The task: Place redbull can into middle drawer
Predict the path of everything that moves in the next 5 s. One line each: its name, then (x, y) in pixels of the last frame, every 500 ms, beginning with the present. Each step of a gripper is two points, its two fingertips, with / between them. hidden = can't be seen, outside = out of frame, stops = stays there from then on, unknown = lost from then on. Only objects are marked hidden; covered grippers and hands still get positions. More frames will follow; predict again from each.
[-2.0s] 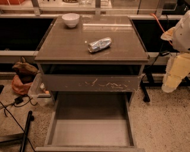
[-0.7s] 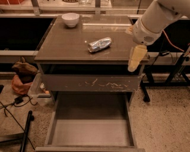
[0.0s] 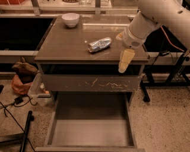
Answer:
robot gripper with yellow fingers: (121, 71)/(117, 37) (118, 67)/(113, 33) (115, 63)/(109, 30) (113, 59)/(106, 28) (110, 55)/(103, 26) (109, 56)/(101, 28) (108, 57)/(99, 31) (106, 56)/(97, 29) (105, 53)/(96, 26) (104, 55)/(94, 30) (102, 55)/(94, 34)

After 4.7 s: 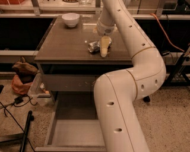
silver Red Bull can: (100, 45) (100, 45) (99, 42) (101, 39) (101, 39) (101, 40) (106, 34) (112, 27) (116, 26) (113, 41) (111, 56)
robot gripper with yellow fingers: (103, 56)/(94, 31) (102, 55)/(93, 35) (97, 47)/(94, 37) (99, 44)/(96, 33) (99, 44)/(96, 33) (99, 45)/(96, 34) (102, 39)/(101, 27) (106, 33)/(106, 19) (107, 34)/(109, 18) (105, 48)/(107, 32) (103, 63)/(106, 46)

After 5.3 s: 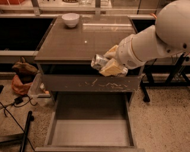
silver Red Bull can: (110, 66) (110, 68) (108, 75) (109, 82) (108, 83) (100, 91) (93, 102) (92, 105) (91, 107) (88, 115) (86, 120)
robot gripper with yellow fingers: (101, 73)/(104, 56) (101, 75)/(105, 58) (101, 81)/(104, 65) (103, 87)/(106, 74) (102, 88)/(105, 75) (95, 96)/(99, 84) (88, 106)/(92, 95) (87, 109)/(91, 98) (86, 111)/(91, 100) (83, 118)/(88, 108) (82, 123)/(86, 113)

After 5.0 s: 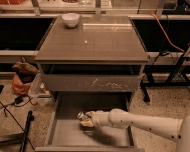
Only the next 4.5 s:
silver Red Bull can: (86, 120) (86, 121) (86, 121) (86, 122) (87, 122) (85, 124) stops
robot gripper with yellow fingers: (82, 123)/(86, 113) (81, 124)/(85, 114) (81, 124)/(85, 115) (80, 125)/(85, 115) (80, 124)/(85, 114) (79, 131)/(90, 110) (84, 131)/(96, 106) (95, 123)/(113, 98) (103, 118)/(124, 92) (109, 114)/(133, 88)

